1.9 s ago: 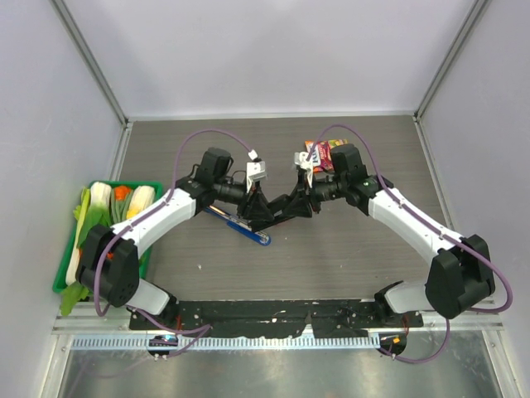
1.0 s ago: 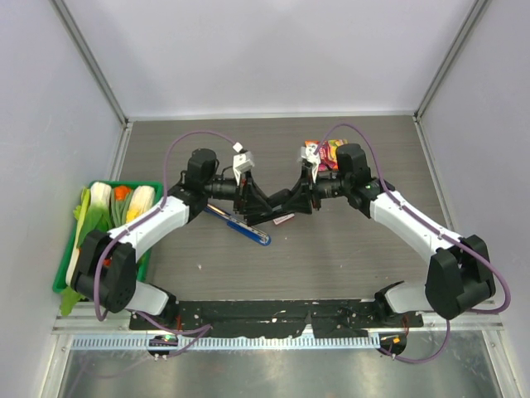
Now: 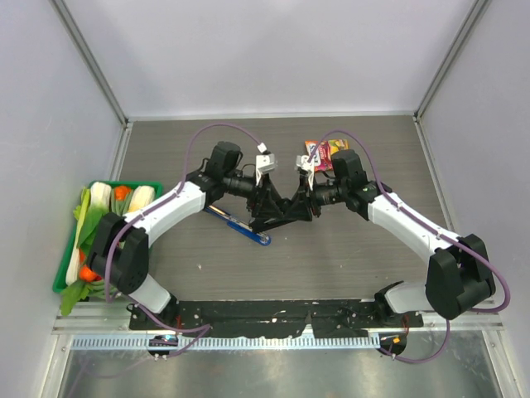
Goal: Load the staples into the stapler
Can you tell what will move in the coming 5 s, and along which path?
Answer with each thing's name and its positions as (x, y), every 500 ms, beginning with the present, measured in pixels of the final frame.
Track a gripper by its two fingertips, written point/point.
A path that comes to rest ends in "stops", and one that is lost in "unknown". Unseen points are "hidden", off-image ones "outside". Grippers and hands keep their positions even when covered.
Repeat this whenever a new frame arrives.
black stapler: (272, 217) (273, 220) (273, 221) (270, 219) (261, 210) (252, 195) (258, 205) (263, 211) (261, 208) stops
robot's left gripper: (283, 202)/(284, 216) (284, 211)/(284, 216) (282, 210)/(282, 216) (279, 209)/(279, 215) (272, 196)/(273, 201) (263, 183)/(264, 188) (272, 199)/(273, 205) (276, 201)/(276, 206) (276, 201)/(277, 207) (271, 194)/(272, 199) (266, 187)/(267, 192)
robot's right gripper: (284, 216)/(285, 210) (285, 219)/(286, 213) (285, 222)/(285, 212) (284, 218)/(284, 211) (280, 205)/(280, 199) (285, 216)/(285, 213) (285, 225)/(284, 211) (278, 218)/(278, 204) (274, 219)/(274, 210) (273, 213)/(274, 204) (269, 205)/(270, 196)

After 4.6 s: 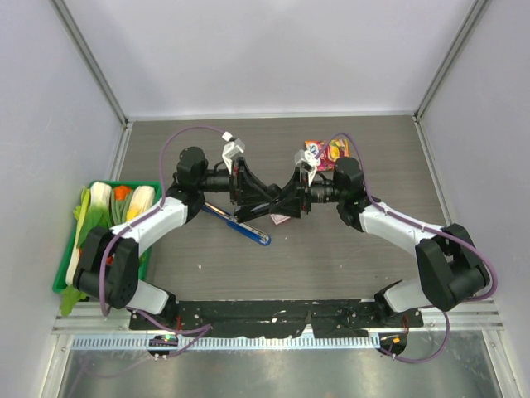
black stapler: (260, 205) (260, 207) (261, 210) (261, 212) (261, 212) (260, 213) (259, 214) (267, 227) (280, 246) (285, 251) (285, 250)
robot's left gripper: (270, 191)/(270, 196) (266, 187)/(267, 193) (270, 194)/(271, 200) (276, 204)/(277, 209) (276, 204)/(276, 209) (271, 196)/(271, 201) (269, 194)/(270, 199) (278, 212)/(278, 217) (288, 239)/(289, 246) (292, 234)/(292, 254) (291, 229)/(294, 251)
robot's right gripper: (272, 209)/(273, 200) (269, 205)/(269, 196) (274, 214)/(274, 203) (274, 215)/(274, 207) (276, 216)/(275, 212) (273, 210)/(274, 206) (270, 209)/(270, 205) (279, 222)/(279, 218) (294, 247)/(294, 242) (298, 249)/(298, 244) (297, 249)/(298, 244)

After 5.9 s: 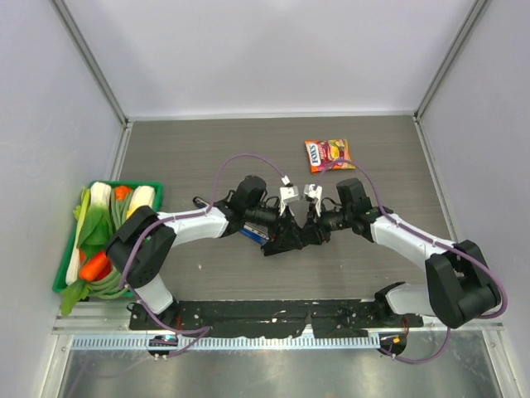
black stapler: (286, 242) (286, 247) (286, 250) (286, 251) (280, 237) (270, 216) (257, 198) (246, 189) (245, 185) (255, 198) (254, 200)
robot's left gripper: (299, 230)/(303, 247) (298, 232)/(299, 243) (299, 238)/(300, 248) (300, 241)/(300, 246) (287, 207)/(287, 212) (274, 186)/(276, 190) (250, 157)/(251, 161) (234, 137)/(236, 141) (242, 144)/(243, 149) (256, 158)/(257, 164) (258, 159)/(259, 165)
robot's right gripper: (297, 240)/(298, 236) (298, 244)/(299, 240) (299, 246)/(299, 243) (299, 246)/(299, 243) (297, 234)/(298, 230) (297, 236)/(297, 233) (285, 230)/(285, 225) (277, 244)/(276, 234) (274, 205)/(275, 191) (261, 205)/(262, 194) (254, 211)/(253, 201)

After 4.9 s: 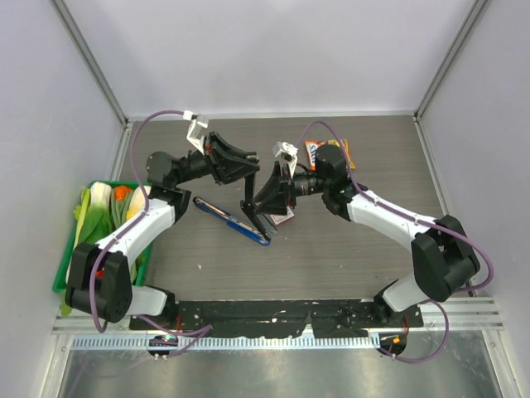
black stapler: (254, 200) (254, 200) (253, 199) (254, 192) (259, 185) (260, 173) (250, 173) (244, 182) stops
robot's left gripper: (258, 159)/(259, 165) (258, 159)/(259, 165) (258, 158)/(259, 163) (242, 151)/(244, 155) (227, 142)/(233, 148) (212, 139)/(223, 146) (148, 146)/(169, 147) (138, 163)/(159, 161) (143, 166)/(167, 166) (156, 169)/(178, 173) (154, 186)/(179, 192)
robot's right gripper: (255, 210)/(254, 200) (252, 214)/(252, 203) (251, 211)/(251, 207) (256, 201)/(257, 197) (262, 192)/(264, 188) (269, 184)/(272, 180) (252, 180)/(255, 176) (247, 186)/(250, 181) (252, 186)/(258, 174) (292, 219)/(290, 203) (289, 220)/(284, 206)

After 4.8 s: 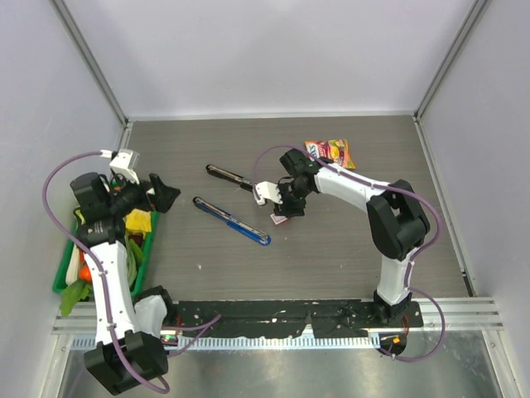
small red and white staple box: (282, 216) (282, 216) (282, 216) (282, 216) (289, 215) (302, 207) (303, 204) (303, 201) (304, 202) (306, 205) (308, 208)
robot's left gripper: (154, 183)/(179, 189) (155, 188)/(180, 193) (157, 190)/(181, 195) (159, 191)/(183, 196) (194, 192)/(213, 202) (259, 183)/(273, 193) (279, 193)/(290, 199) (285, 190)/(294, 195) (288, 192)/(297, 198) (292, 196)/(301, 201) (296, 201)/(304, 206)
robot's right gripper: (288, 217)/(284, 203) (289, 224)/(283, 210) (287, 223)/(280, 209) (283, 221)/(278, 212) (293, 222)/(290, 211) (304, 213)/(306, 200) (304, 204)/(309, 191) (304, 207)/(308, 195) (303, 208)/(308, 196) (305, 211)/(310, 198) (306, 214)/(311, 202)

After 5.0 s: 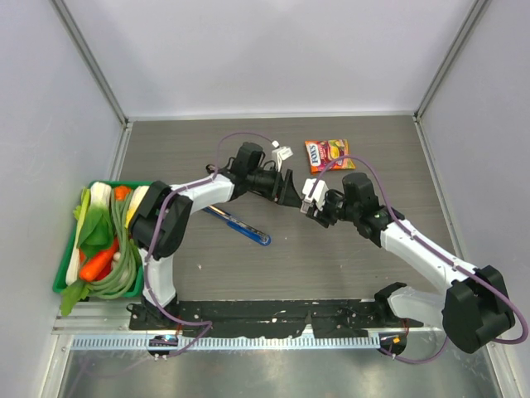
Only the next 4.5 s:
small red and white staple box: (308, 208) (310, 211) (312, 222) (315, 229) stops
robot's left gripper: (297, 201)/(305, 206) (297, 204)/(307, 209) (289, 192)/(298, 197) (270, 180)/(281, 182) (277, 182)/(287, 185) (301, 208)/(311, 208) (297, 208)/(306, 206) (294, 202)/(302, 199) stops
robot's right gripper: (307, 214)/(311, 202) (309, 217)/(312, 206) (311, 225)/(313, 213) (314, 236)/(316, 225) (314, 233)/(317, 215) (337, 238)/(337, 219) (332, 243)/(332, 225) stops

